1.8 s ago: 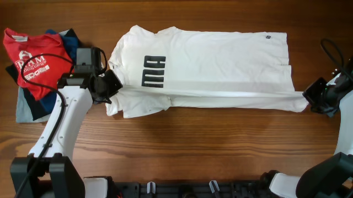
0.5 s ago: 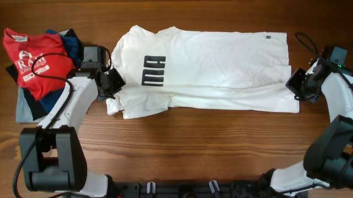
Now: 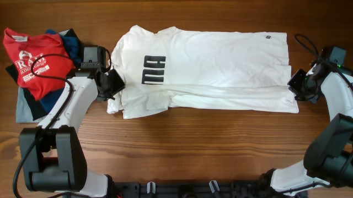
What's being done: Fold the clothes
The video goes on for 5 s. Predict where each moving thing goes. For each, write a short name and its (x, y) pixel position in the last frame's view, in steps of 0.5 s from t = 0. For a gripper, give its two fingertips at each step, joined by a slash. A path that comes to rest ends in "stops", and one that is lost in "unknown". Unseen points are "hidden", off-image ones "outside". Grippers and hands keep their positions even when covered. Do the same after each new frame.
robot's left gripper: (110, 91)/(118, 85) (112, 102)/(122, 96) (139, 94)/(150, 91) (153, 98)/(165, 96) (159, 98)/(171, 98) (162, 99)/(169, 98) (166, 100)/(166, 100) (164, 98)/(164, 98) (158, 81)/(158, 81) (156, 71)/(157, 71) (154, 77)/(158, 76)
robot's right gripper: (291, 89)/(296, 92) (288, 95)/(293, 99) (285, 98)/(291, 103) (285, 98)/(291, 103) (285, 98)/(291, 103) (285, 99)/(291, 104) (280, 106)/(286, 111) (280, 106)/(286, 111) (280, 106)/(286, 111) (281, 104)/(286, 109) (280, 102)/(287, 108)

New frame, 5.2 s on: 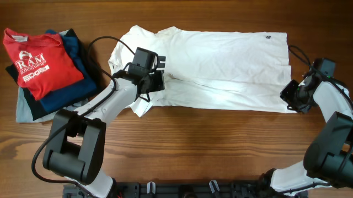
robot's left gripper: (154, 81)/(158, 81) (160, 86)/(164, 86) (160, 86)/(164, 85) (160, 86)/(164, 86) (160, 86)/(164, 86) (159, 88)/(163, 87) (155, 95)/(158, 95) (148, 94)/(153, 93) (120, 89)/(128, 87) (126, 97)/(127, 96) (125, 84)/(125, 84)
robot's right gripper: (283, 97)/(290, 103) (285, 94)/(293, 100) (286, 97)/(290, 101) (288, 99)/(288, 99) (295, 82)/(295, 83) (289, 84)/(292, 86) (284, 100)/(288, 103) stops

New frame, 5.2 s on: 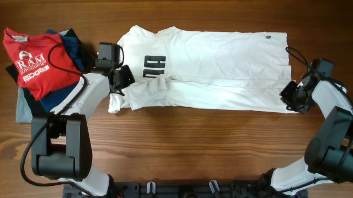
robot's left gripper: (123, 79)/(123, 79) (123, 71)/(123, 71) (113, 103)/(128, 97) (107, 117)/(122, 109) (106, 115)/(118, 108) (98, 114)/(108, 109) (106, 121)/(118, 115) (101, 114)/(113, 106) (99, 107)/(109, 102) (102, 103)/(106, 101) (87, 105)/(97, 101)

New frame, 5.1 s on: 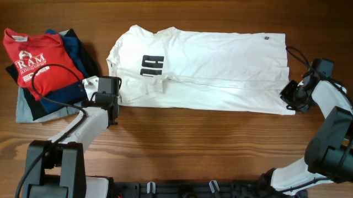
white t-shirt with black lettering: (200, 70) (200, 70) (200, 70) (200, 70) (200, 70) (200, 72) (202, 79) (203, 83) stops
robot's left gripper: (86, 106)/(96, 101) (91, 111)/(103, 106) (93, 113)/(107, 108) (93, 102)/(110, 95) (99, 105)/(115, 99) (104, 107)/(115, 103) (114, 113)/(116, 112) (115, 115)/(116, 114) (109, 125)/(119, 119) (99, 100)/(123, 89) (112, 65)/(137, 60)
robot's right gripper: (283, 98)/(289, 103) (285, 101)/(291, 107) (286, 105)/(294, 112) (285, 105)/(299, 116) (286, 106)/(297, 115) (291, 111)/(291, 111) (305, 123)/(305, 123) (310, 126)/(310, 126) (306, 113)/(307, 115) (299, 104)/(302, 107) (283, 91)/(291, 98)

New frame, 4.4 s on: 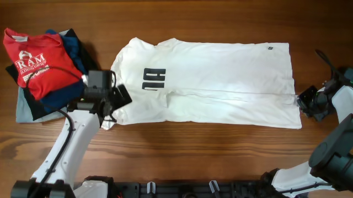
robot's left gripper: (97, 107)/(122, 95) (111, 70)/(137, 65) (119, 37)/(142, 33) (123, 43)/(142, 40) (128, 45)/(135, 44) (135, 46)/(135, 46) (133, 51)/(133, 51) (133, 55)/(133, 55) stops
robot's right gripper: (299, 105)/(302, 108) (286, 91)/(294, 98) (280, 93)/(288, 100) (280, 94)/(288, 100) (280, 94)/(288, 101) (280, 94)/(288, 101) (280, 92)/(289, 99) (286, 66)/(299, 74) (284, 48)/(297, 56) (275, 45)/(289, 52) (284, 52)/(285, 52)

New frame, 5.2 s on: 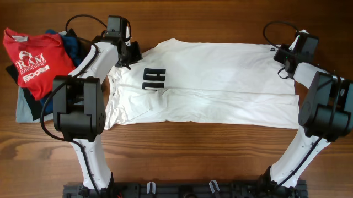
white t-shirt with black lettering: (202, 84) (202, 85) (202, 85) (202, 85) (202, 85) (202, 85) (202, 87) (202, 89) (200, 96) (199, 100) (200, 103)
robot's left gripper: (133, 57)/(133, 57) (132, 53)/(132, 53) (129, 57)/(129, 57) (129, 57)/(129, 57) (129, 57)/(129, 57) (129, 57)/(129, 57) (129, 57)/(129, 57) (128, 59)/(128, 59) (126, 75)/(126, 75) (120, 90)/(120, 90) (122, 102)/(122, 102)
robot's right gripper: (284, 52)/(285, 52) (294, 55)/(295, 55) (303, 59)/(304, 59) (292, 41)/(304, 48) (279, 47)/(291, 53) (285, 52)/(285, 52) (290, 54)/(290, 54) (300, 55)/(300, 55) (300, 70)/(300, 70) (299, 93)/(299, 93) (304, 101)/(304, 101)

